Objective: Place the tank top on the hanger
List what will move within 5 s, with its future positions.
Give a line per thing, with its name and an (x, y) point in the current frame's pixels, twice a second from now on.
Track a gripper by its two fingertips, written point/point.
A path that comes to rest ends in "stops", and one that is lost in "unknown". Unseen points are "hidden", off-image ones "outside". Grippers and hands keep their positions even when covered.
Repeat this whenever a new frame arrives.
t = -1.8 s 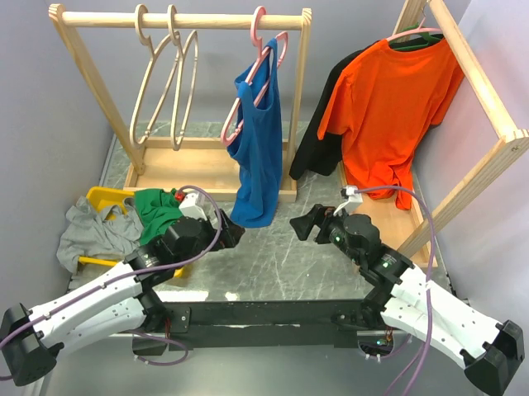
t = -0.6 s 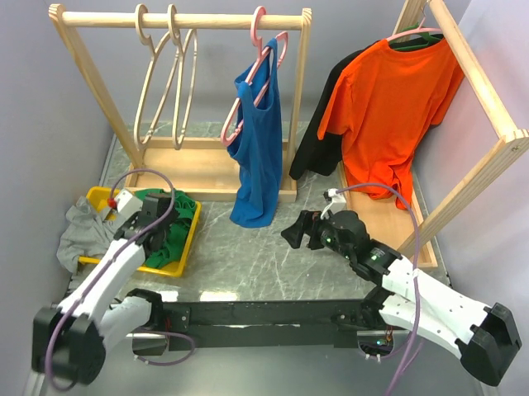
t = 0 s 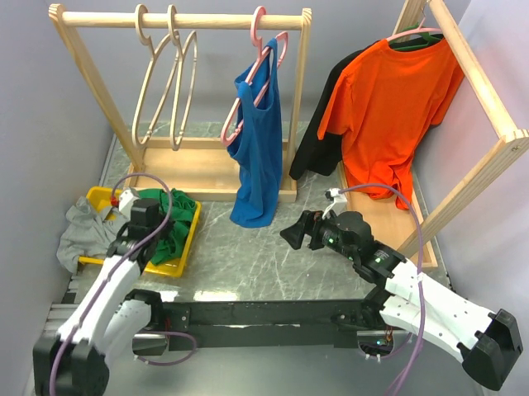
green tank top: (165, 224) (184, 220) (214, 223) (257, 241) (266, 254) (267, 252) (268, 251) (268, 251) (269, 250) (268, 243) (284, 205)
yellow basket: (137, 232) (138, 238) (139, 242) stops
robot's left gripper: (168, 219)/(168, 219) (176, 202)/(177, 202) (218, 203)/(219, 204) (261, 215)/(261, 215) (254, 229)/(271, 232) (231, 250)/(239, 250) (236, 257)/(246, 257) (238, 262)/(247, 262) (241, 262)/(243, 262) (243, 245)/(243, 245) (258, 168)/(258, 168)
robot's right gripper: (281, 232)/(302, 228) (279, 223)/(301, 220) (285, 215)/(307, 212) (298, 214)/(321, 213) (297, 240)/(318, 241) (283, 240)/(298, 239) (276, 229)/(291, 228) (274, 235)/(287, 233) (280, 232)/(280, 232) (298, 210)/(298, 210) (334, 154)/(334, 154)

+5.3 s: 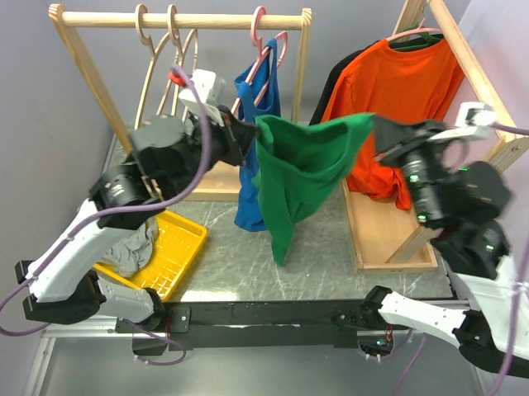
green tank top: (304, 169) (312, 216) (299, 238) stops
beige hanger: (183, 81) (183, 81) (183, 81) (183, 81) (183, 81) (183, 81) (183, 81) (183, 81) (182, 80) (176, 80) (173, 95)
robot's left gripper: (258, 127)/(258, 127) (262, 188)/(262, 188) (252, 239)/(258, 241) (252, 206)/(270, 214) (173, 110)/(202, 105) (162, 95)/(186, 91) (171, 98)/(188, 96) (171, 97)/(182, 96) (175, 100)/(182, 99) (171, 93)/(173, 93) (167, 116)/(169, 116)
robot's right gripper: (373, 113)/(373, 113) (322, 169)/(322, 169) (321, 229)/(321, 229) (311, 208)/(311, 208) (308, 212)/(308, 212) stops

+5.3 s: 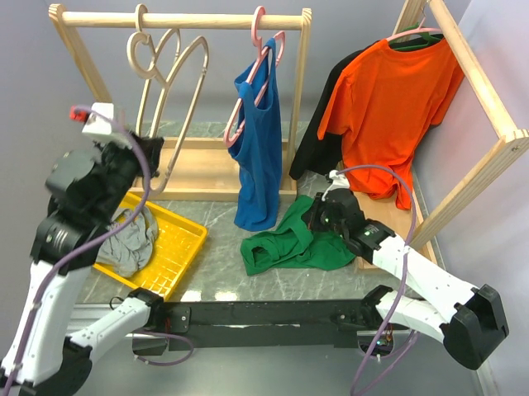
beige hanger: (171, 106) (182, 119) (227, 125) (258, 162) (248, 192) (233, 208) (224, 218) (226, 231) (232, 239) (239, 240) (255, 233)
robot's left gripper: (159, 137)/(161, 137) (154, 165)/(155, 165) (185, 160)/(186, 162) (230, 179)/(231, 180) (227, 210)/(228, 211) (210, 221)/(211, 222) (204, 230)/(206, 231) (204, 242)/(205, 243) (208, 249)/(209, 250) (215, 248)/(216, 249) (232, 242)/(232, 243)
robot's right gripper: (303, 216)/(303, 216) (303, 217)/(303, 217) (305, 217)/(305, 217) (308, 227)/(320, 229) (308, 242)/(320, 243) (308, 237)/(321, 237) (304, 239)/(317, 238) (308, 235)/(309, 235) (311, 229)/(311, 229) (308, 226)/(308, 226) (305, 212)/(305, 212)

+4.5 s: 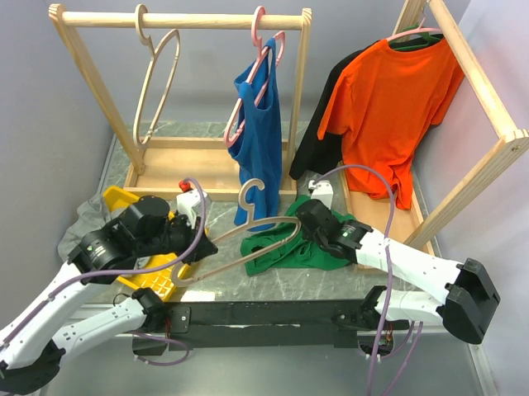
beige hanger: (239, 240) (257, 233) (268, 229) (278, 222) (284, 220) (286, 220) (287, 220) (291, 220) (292, 220) (293, 216) (292, 222)
robot's left gripper: (216, 248)/(217, 249) (233, 242)/(234, 243) (246, 243)/(247, 243) (256, 233)/(257, 234) (262, 230)/(263, 230) (263, 233)/(264, 233) (263, 232)/(263, 233) (266, 231)/(267, 232) (266, 228)/(272, 233) (250, 215)/(265, 220) (237, 227)/(248, 228)
robot's right gripper: (308, 225)/(308, 225) (304, 211)/(305, 211) (301, 204)/(301, 204) (297, 202)/(303, 201) (292, 199)/(305, 194) (276, 195)/(290, 189) (284, 197)/(298, 191) (286, 196)/(294, 193) (290, 196)/(294, 195) (295, 194)/(299, 193) (291, 201)/(296, 200)

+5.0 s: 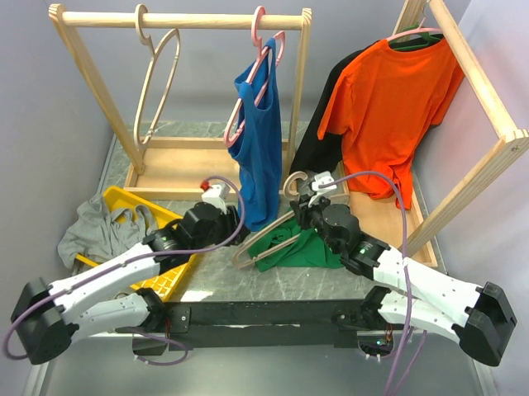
green tank top: (304, 238) (304, 238) (304, 238) (304, 238) (304, 237) (303, 236) (301, 234) (302, 217) (304, 188) (263, 186) (261, 235)
beige hanger: (292, 223) (297, 221) (299, 220) (302, 219) (311, 211) (314, 207) (315, 203) (311, 177) (311, 137) (300, 136) (288, 196)
robot's left gripper: (238, 230)/(249, 231) (253, 246)/(263, 247) (255, 249)/(264, 249) (256, 249)/(258, 249) (245, 242)/(245, 242) (237, 241)/(237, 241) (243, 215)/(243, 215) (254, 192)/(254, 192) (258, 153)/(271, 155) (229, 138)/(244, 148) (240, 188)/(254, 200)
robot's right gripper: (292, 202)/(296, 200) (298, 199)/(302, 198) (301, 198)/(305, 197) (303, 197)/(307, 196) (315, 191)/(319, 191) (319, 189)/(323, 189) (315, 190)/(320, 190) (305, 162)/(311, 162) (311, 118)/(318, 118) (305, 104)/(311, 103) (289, 176)/(294, 174)

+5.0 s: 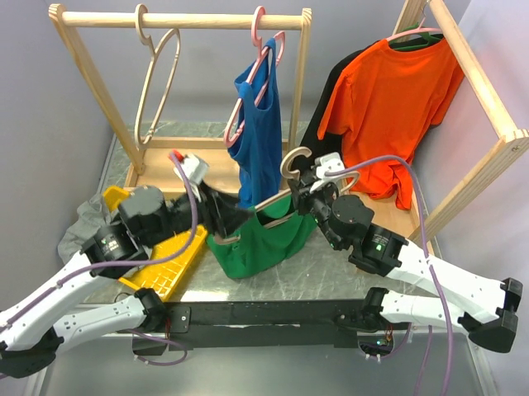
green tank top: (261, 238) (266, 244) (267, 246) (267, 247) (267, 248) (264, 252) (256, 248) (242, 244) (230, 243) (224, 240) (214, 224)
beige hanger: (288, 200) (284, 218) (280, 221) (279, 222) (279, 225) (270, 231) (244, 229) (217, 225) (199, 224) (191, 218) (185, 190)
robot's left gripper: (240, 199)/(253, 212) (234, 226)/(247, 239) (239, 234)/(249, 242) (242, 239)/(248, 245) (247, 246)/(247, 247) (242, 252)/(243, 252) (222, 255)/(223, 255) (190, 251)/(191, 251) (173, 254)/(174, 254) (165, 253)/(166, 253) (167, 222)/(168, 222)
robot's right gripper: (289, 179)/(294, 177) (283, 195)/(287, 193) (280, 198)/(285, 196) (279, 199)/(283, 197) (277, 200)/(281, 198) (269, 205)/(288, 194) (268, 194)/(290, 184) (252, 170)/(276, 162) (233, 152)/(254, 147) (261, 146)/(261, 146) (276, 149)/(276, 149)

